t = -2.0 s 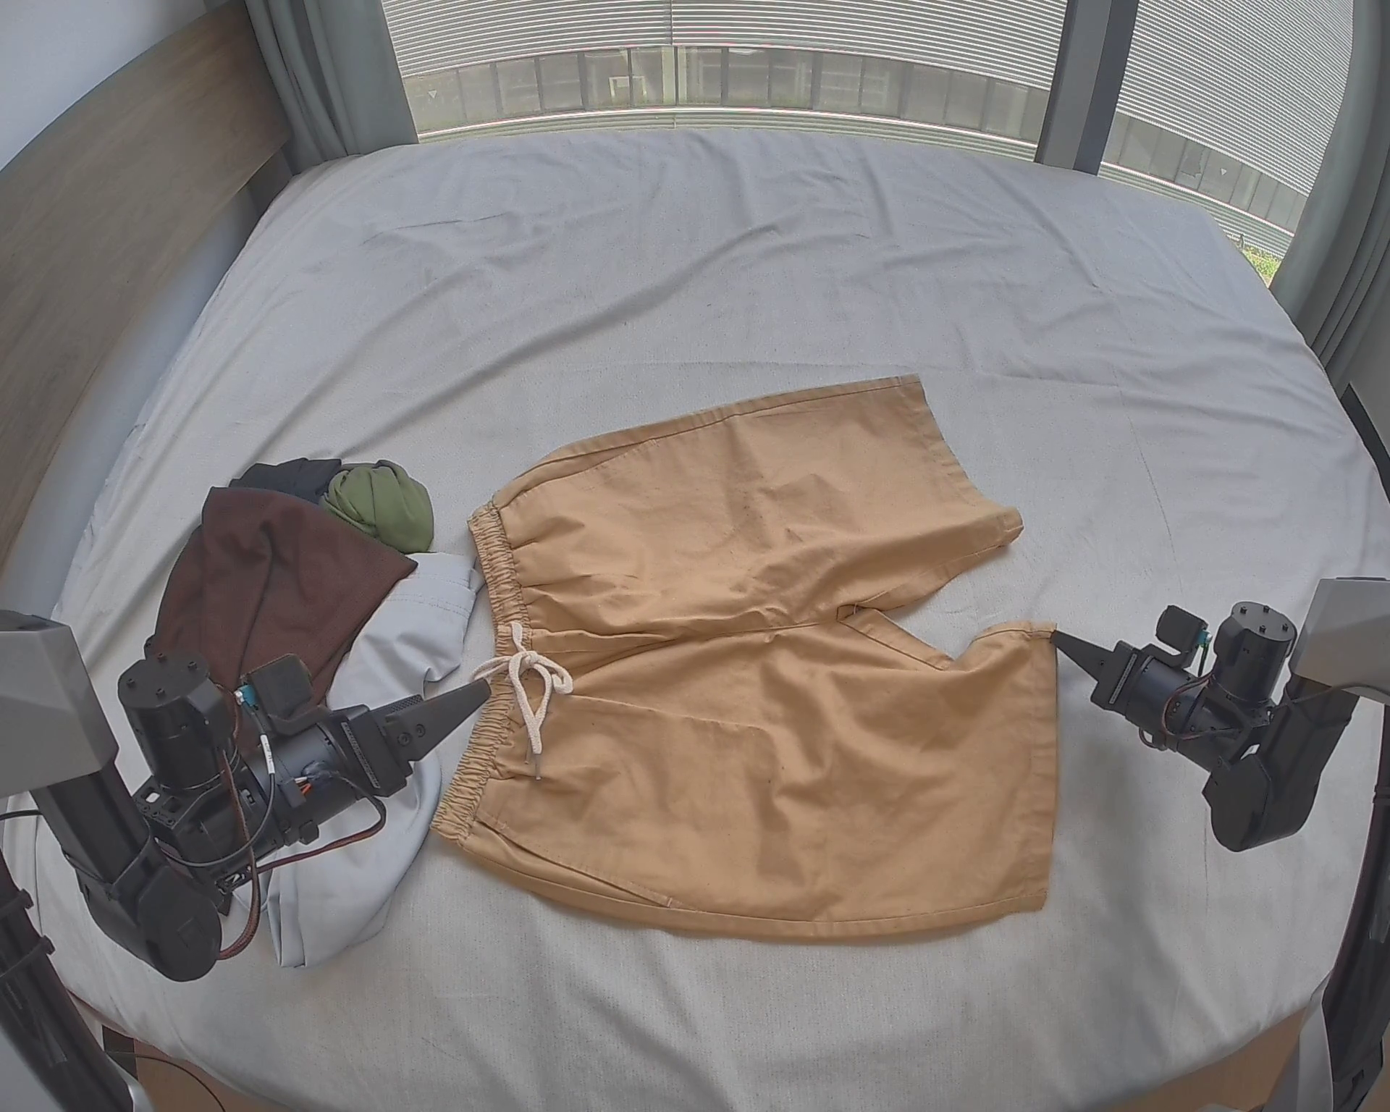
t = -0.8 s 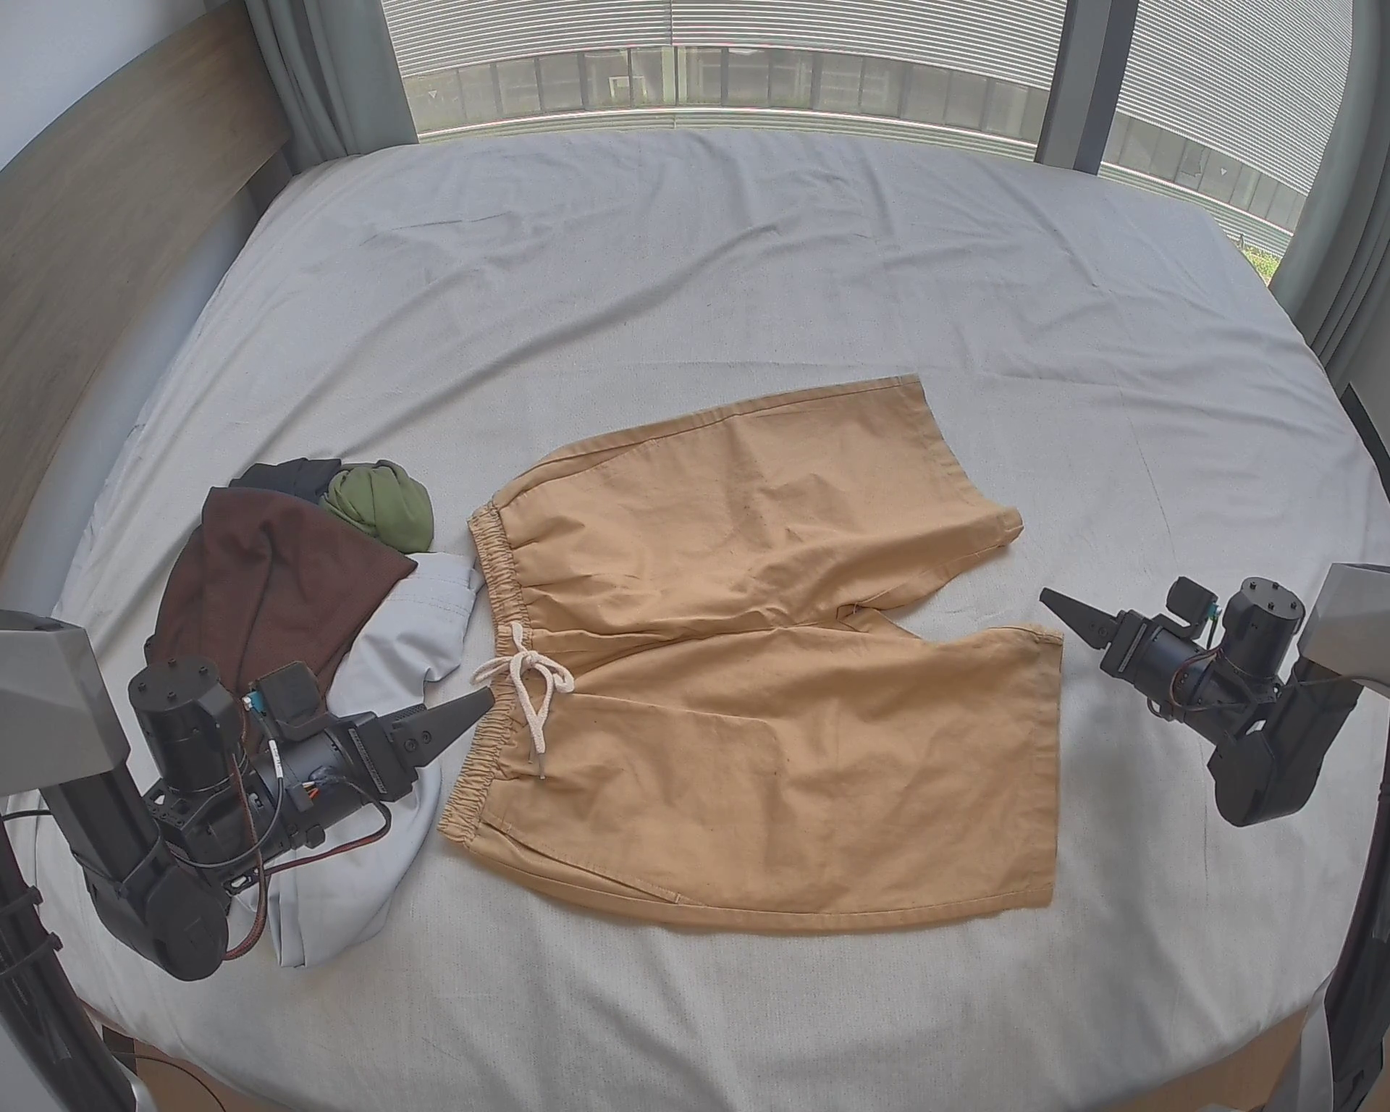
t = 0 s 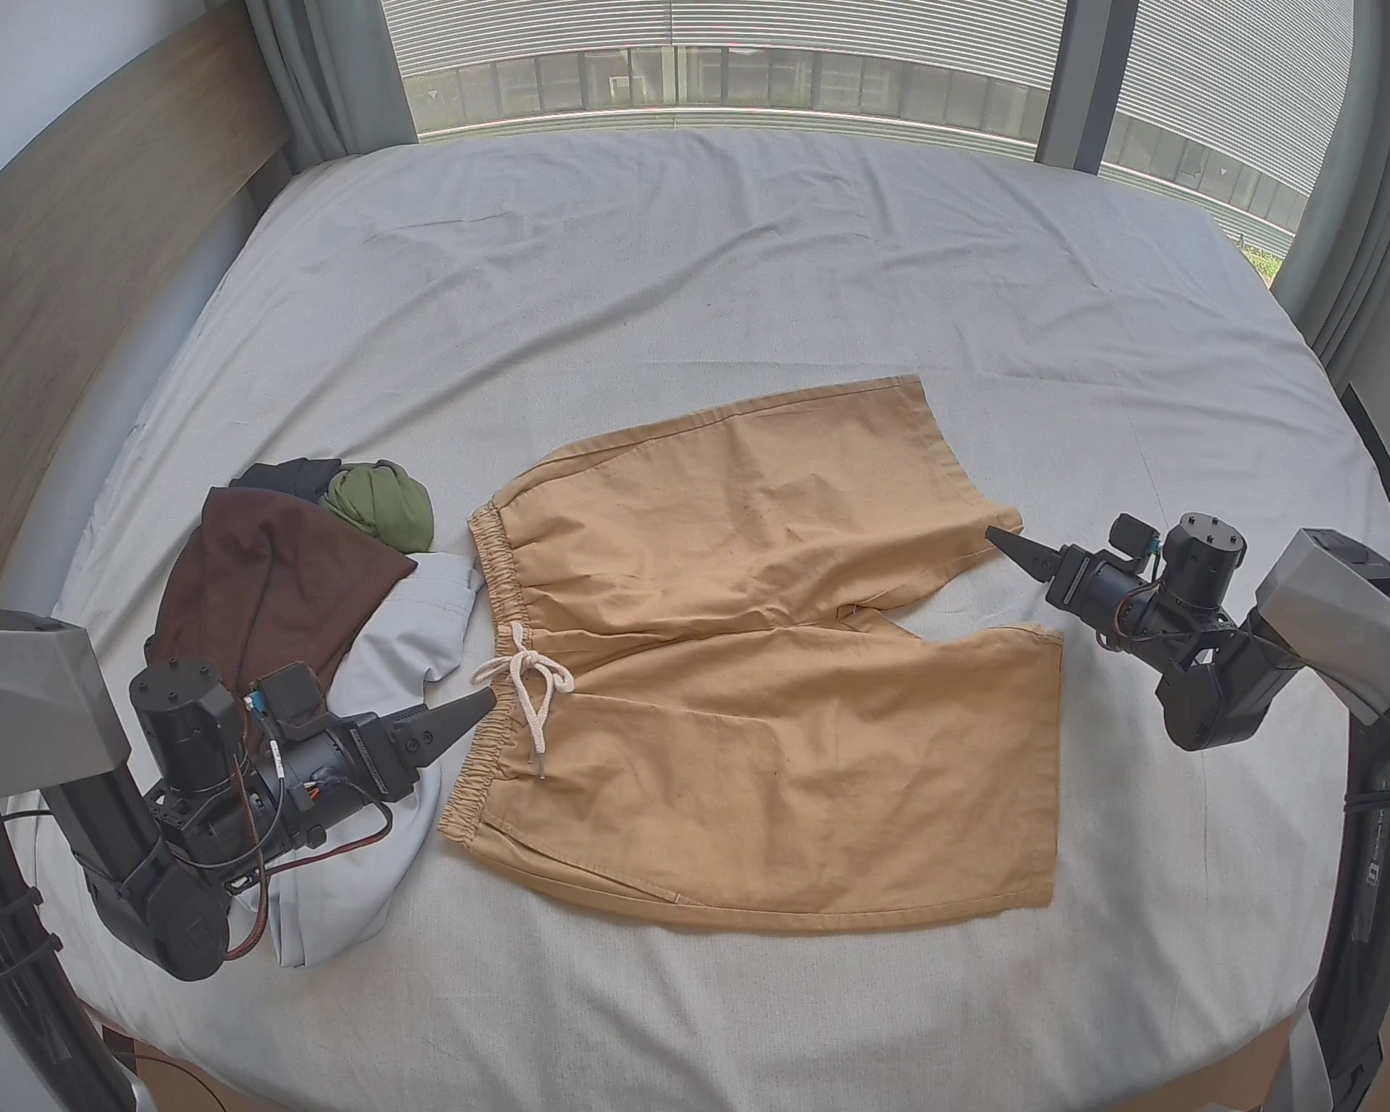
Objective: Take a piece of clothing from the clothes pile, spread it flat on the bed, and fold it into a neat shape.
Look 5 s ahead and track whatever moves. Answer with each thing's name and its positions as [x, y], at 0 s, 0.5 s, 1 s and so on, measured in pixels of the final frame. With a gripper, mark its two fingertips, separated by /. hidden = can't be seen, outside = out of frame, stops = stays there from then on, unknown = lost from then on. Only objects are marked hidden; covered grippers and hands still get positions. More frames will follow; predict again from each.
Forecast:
robot's left gripper: [425, 707]/[488, 696] [425, 707]/[488, 696] [424, 708]/[488, 696] [421, 703]/[484, 691] [424, 713]/[487, 701] [426, 726]/[489, 713] [418, 750]/[482, 736] [419, 795]/[482, 779] [438, 819]/[502, 803] [444, 818]/[509, 803] [450, 822]/[510, 809]
robot's right gripper: [992, 527]/[1035, 545] [973, 531]/[1016, 547] [986, 543]/[988, 544] [995, 575]/[998, 576] [1011, 578]/[1013, 579] [1000, 571]/[1047, 586] [1045, 581]/[1095, 597] [1053, 585]/[1103, 601] [1048, 589]/[1098, 605] stops

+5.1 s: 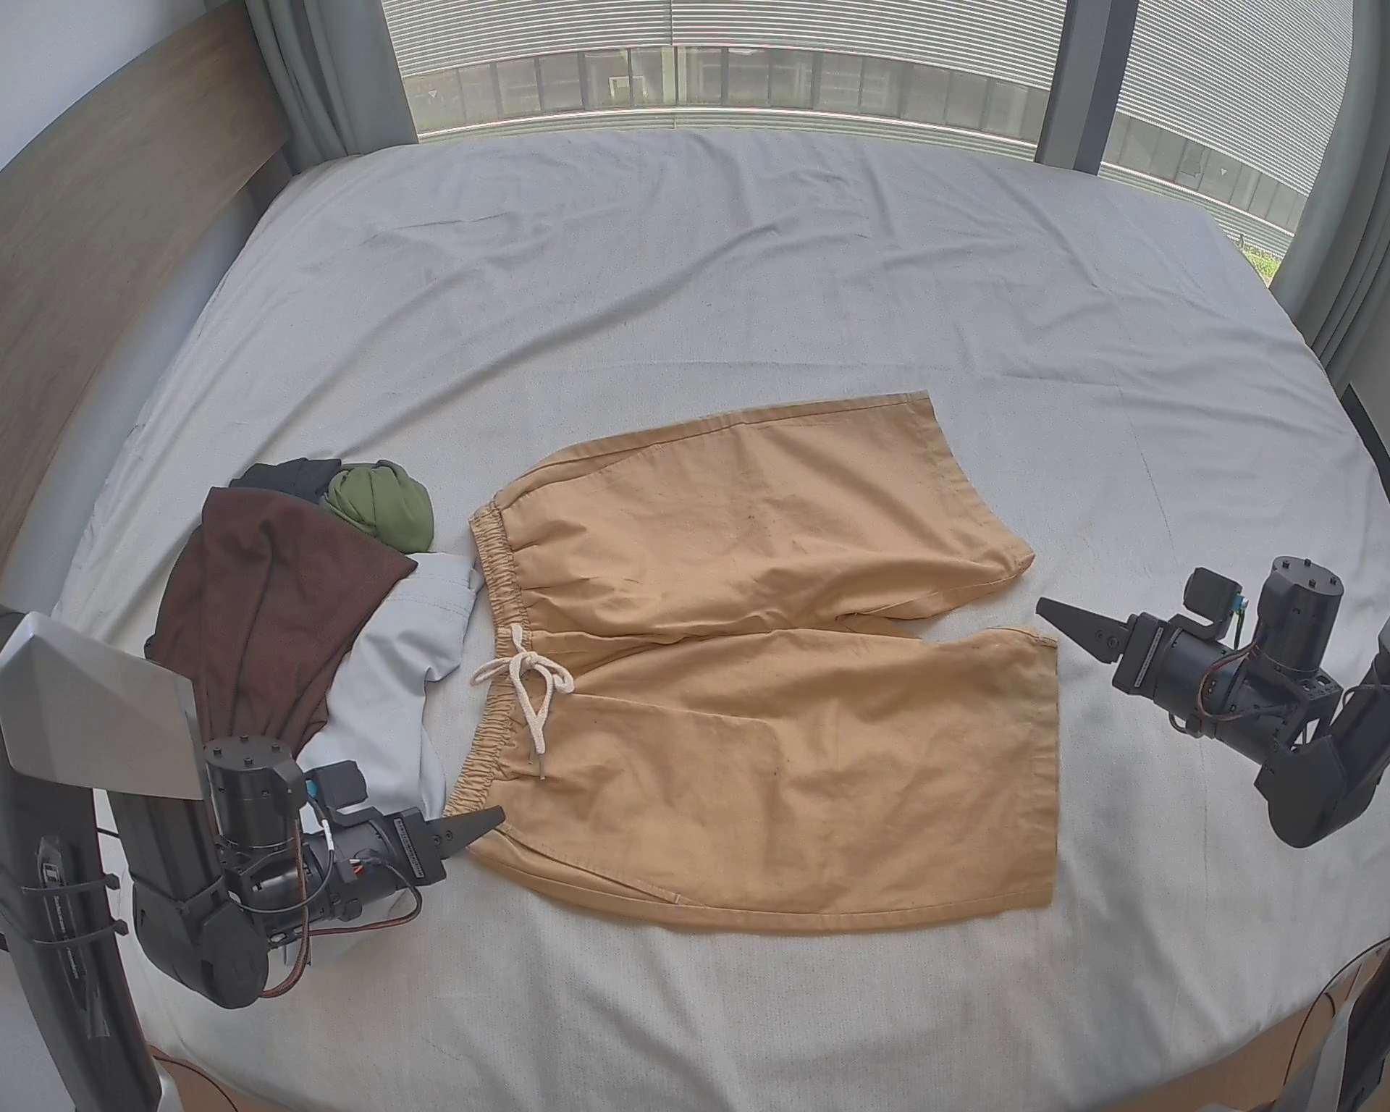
tan drawstring shorts: [762, 671] [762, 671] [762, 671] [762, 671] [762, 671] [762, 671] [762, 676] [762, 697] [761, 704] [759, 682] [757, 660]
robot's left gripper: [457, 822]/[502, 813] [476, 820]/[481, 818] [477, 820]/[482, 819] [476, 822]/[482, 821] [476, 822]/[482, 821] [476, 822]/[482, 821] [475, 838]/[480, 837] [465, 889]/[471, 889] [468, 919]/[474, 919] [471, 874]/[476, 875] [464, 768]/[469, 768]
robot's right gripper: [1044, 598]/[1095, 613] [1042, 684]/[1099, 684] [1039, 817]/[1101, 801] [1013, 871]/[1071, 856] [986, 895]/[1039, 882] [1016, 884]/[1020, 883] [1022, 886]/[1025, 885] [1023, 914]/[1026, 913] [1029, 954]/[1032, 952] [1032, 889]/[1035, 887] [1044, 794]/[1047, 792]

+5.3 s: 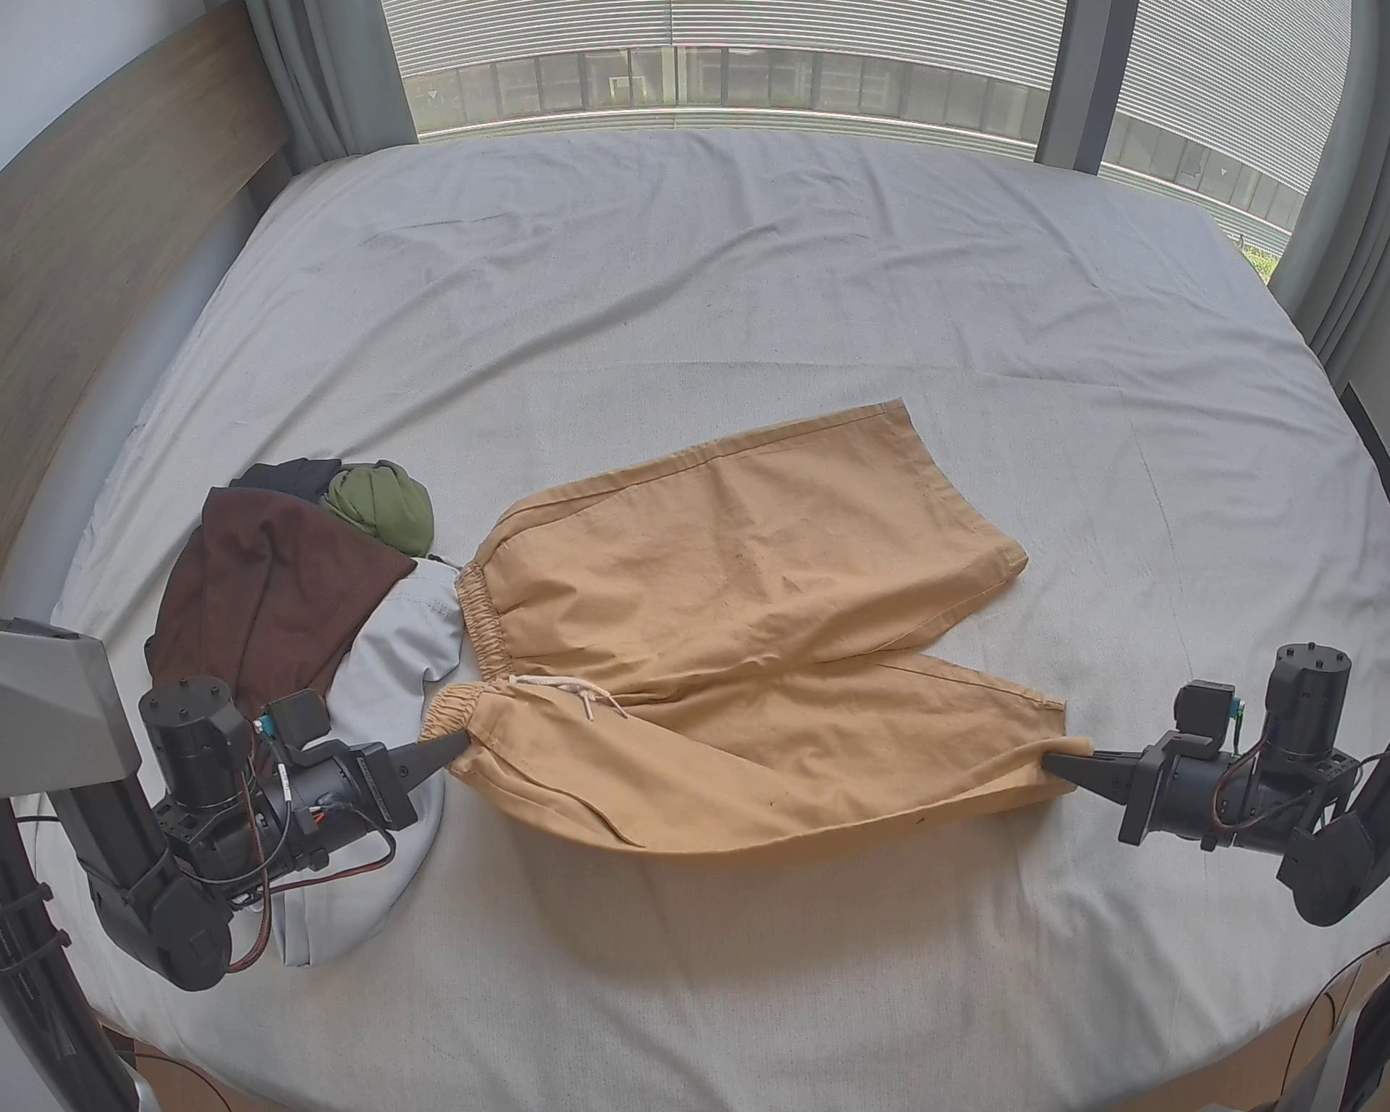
tan drawstring shorts: [756, 647] [759, 623] [761, 604] [763, 594] [764, 584] [759, 573] [756, 561] [754, 553] [750, 553] [744, 562] [736, 567]
robot's left gripper: [459, 739]/[464, 738] [466, 707]/[471, 706] [467, 664]/[472, 661] [464, 625]/[469, 622] [462, 611]/[467, 608] [459, 595]/[464, 591] [450, 575]/[454, 571] [456, 572]/[460, 568] [455, 568]/[459, 563] [446, 572]/[457, 561] [412, 578]/[466, 519]
robot's right gripper: [1048, 755]/[1051, 754] [1055, 672]/[1058, 671] [1064, 592]/[1066, 592] [1053, 516]/[1056, 517] [1040, 464]/[1043, 466] [1017, 420]/[1020, 421] [980, 369]/[983, 371] [963, 366]/[967, 367] [949, 366]/[952, 368] [941, 369]/[946, 372] [902, 339]/[961, 373]

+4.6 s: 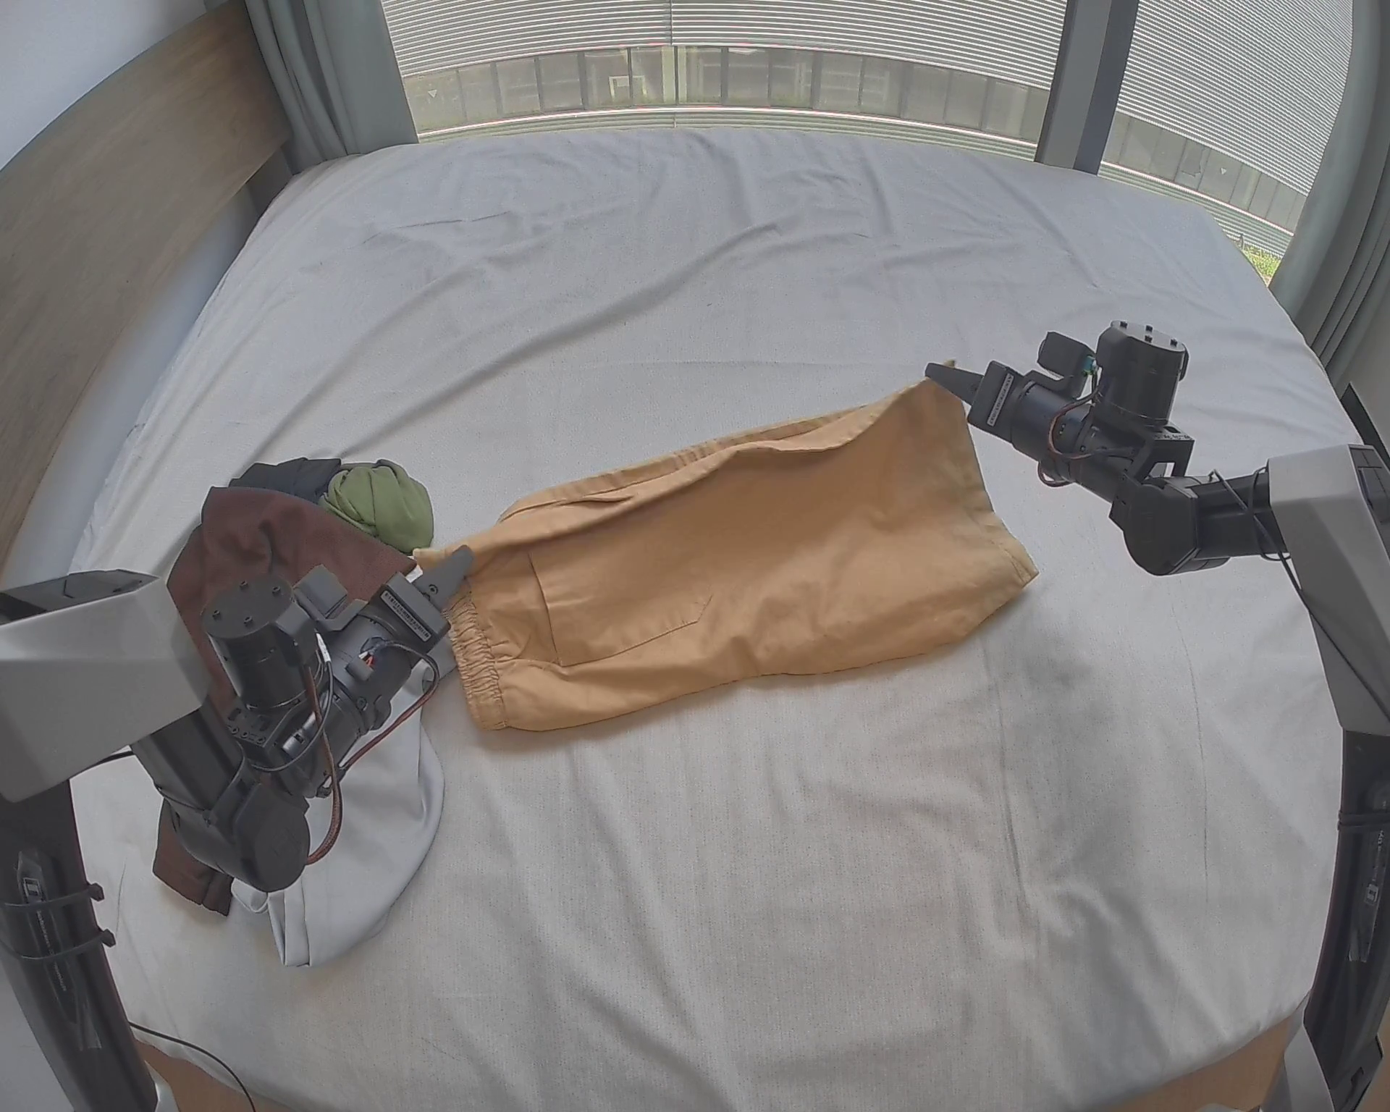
robot's left gripper: [439, 582]/[466, 554] [412, 576]/[465, 517] [421, 568]/[471, 508] [429, 590]/[485, 543] [433, 604]/[494, 566] [432, 605]/[493, 567] [433, 609]/[494, 571] stops
robot's right gripper: [932, 364]/[950, 373] [899, 348]/[960, 382] [890, 414]/[947, 458] [925, 522]/[970, 554] [928, 599]/[976, 629] [908, 641]/[958, 669] [889, 633]/[941, 660] [854, 608]/[907, 635] [830, 581]/[886, 611] [851, 611]/[859, 616] [857, 633]/[862, 635]

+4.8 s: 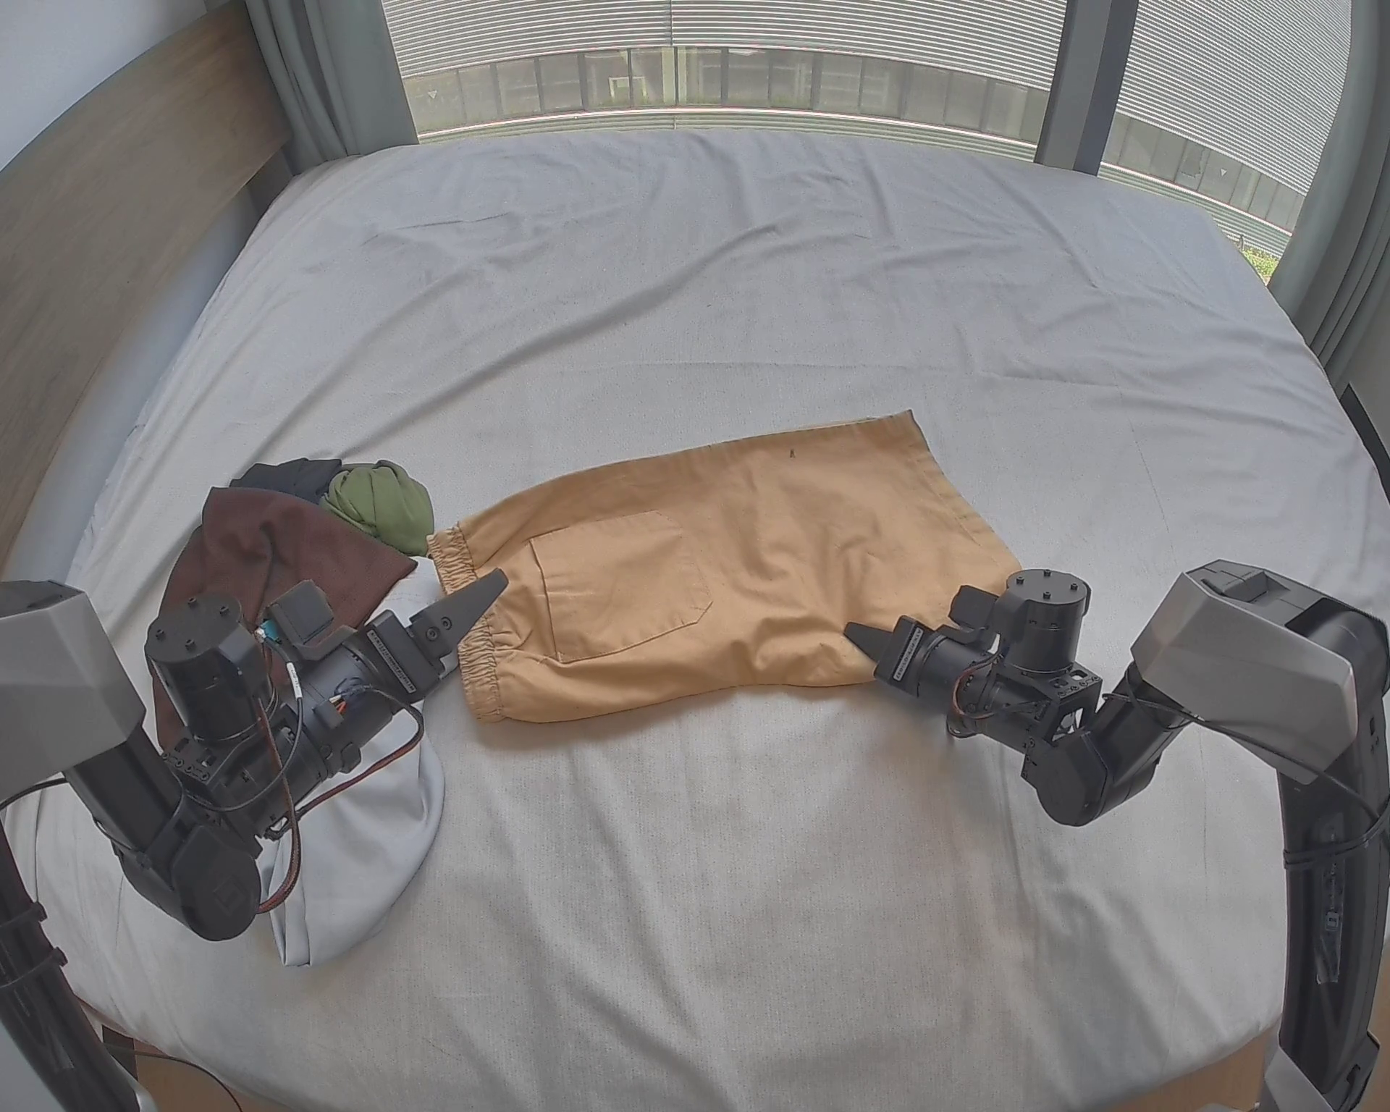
tan drawstring shorts: [741, 576] [767, 604] [807, 684] [836, 740] [846, 758] stops
robot's left gripper: [436, 616]/[499, 578] [436, 617]/[499, 579] [435, 613]/[496, 574] [434, 611]/[496, 572] [434, 611]/[495, 572] [434, 611]/[496, 572] [441, 637]/[504, 601] [474, 716]/[540, 689] [505, 784]/[576, 762] [548, 838]/[623, 821] [581, 858]/[655, 838]
robot's right gripper: [850, 625]/[855, 628] [875, 665]/[881, 667] [932, 754]/[939, 754] [974, 833]/[981, 833] [977, 848]/[984, 847] [927, 934]/[1004, 910] [844, 980]/[917, 933] [817, 880]/[884, 833] [881, 756]/[944, 729] [907, 735]/[966, 711] [905, 739]/[964, 714]

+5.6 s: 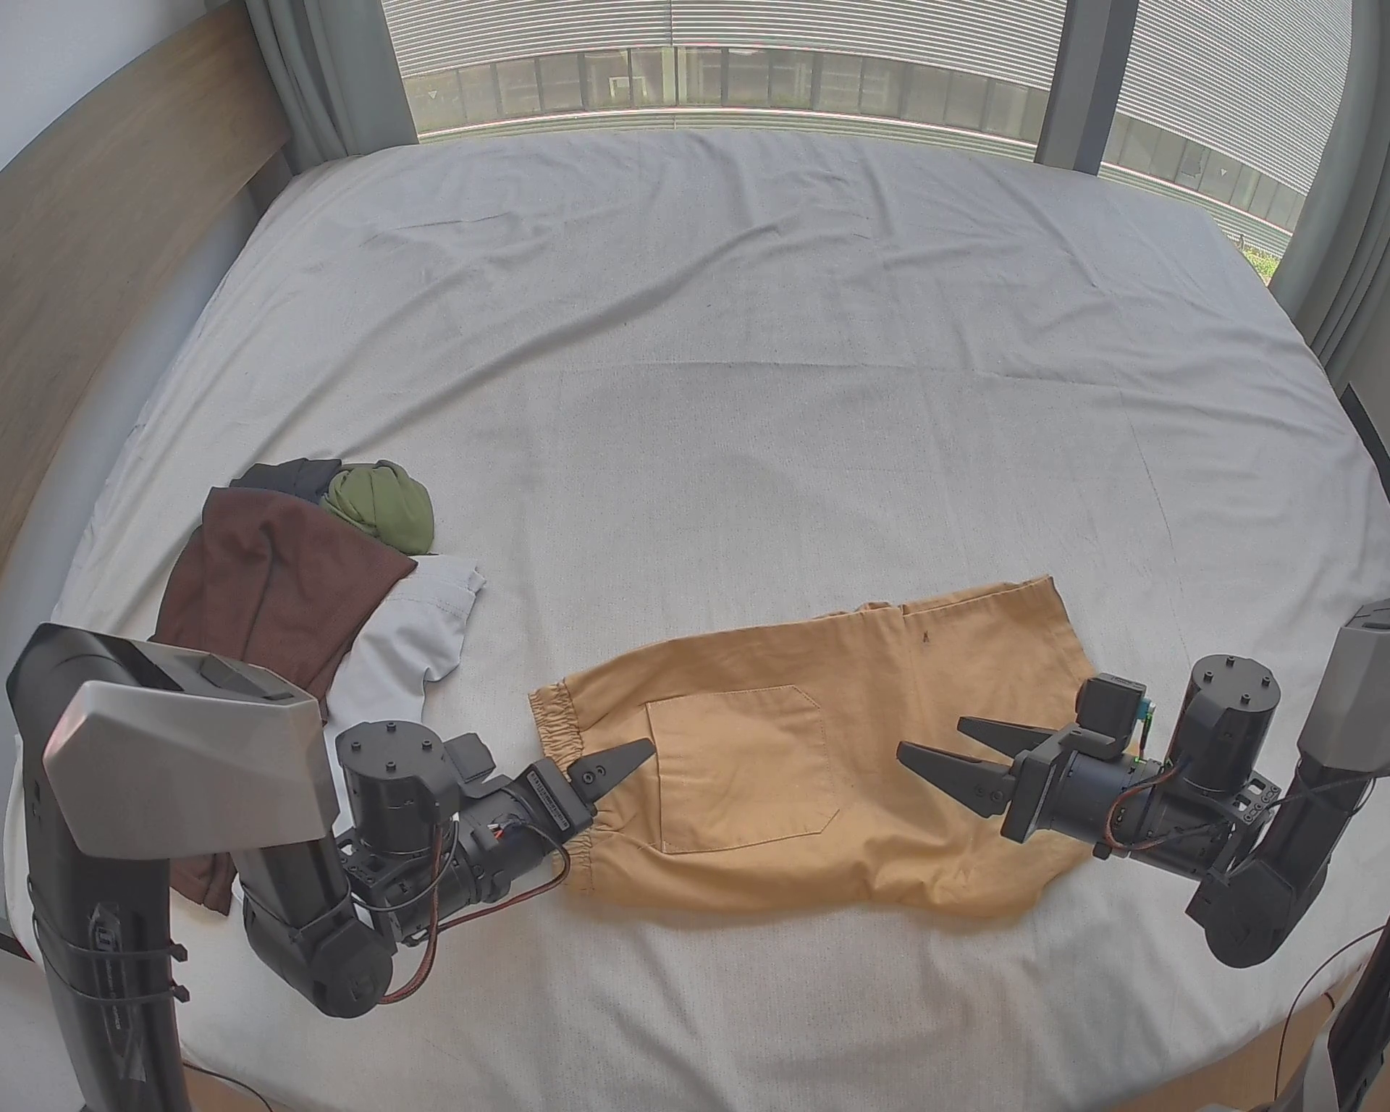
tan drawstring shorts: [847, 760] [846, 759] [845, 758] [781, 767] [720, 775] [720, 775] [751, 770] [796, 765] [830, 766] [849, 768] [856, 769]
robot's left gripper: [586, 794]/[649, 747] [588, 790]/[650, 741] [609, 776]/[617, 771] [530, 782]/[538, 777] [444, 769]/[451, 764] [444, 758]/[451, 753] [539, 730]/[546, 726] [653, 721]/[662, 718] [758, 714]/[768, 712] [830, 732]/[840, 730] [876, 754]/[886, 751]
robot's right gripper: [905, 742]/[964, 717] [903, 745]/[963, 719] [902, 746]/[963, 721] [905, 744]/[965, 720] [902, 747]/[962, 721] [902, 744]/[963, 718] [919, 717]/[977, 692] [981, 654]/[1036, 641] [1036, 592]/[1088, 591] [1048, 575]/[1101, 578] [1047, 577]/[1099, 578]

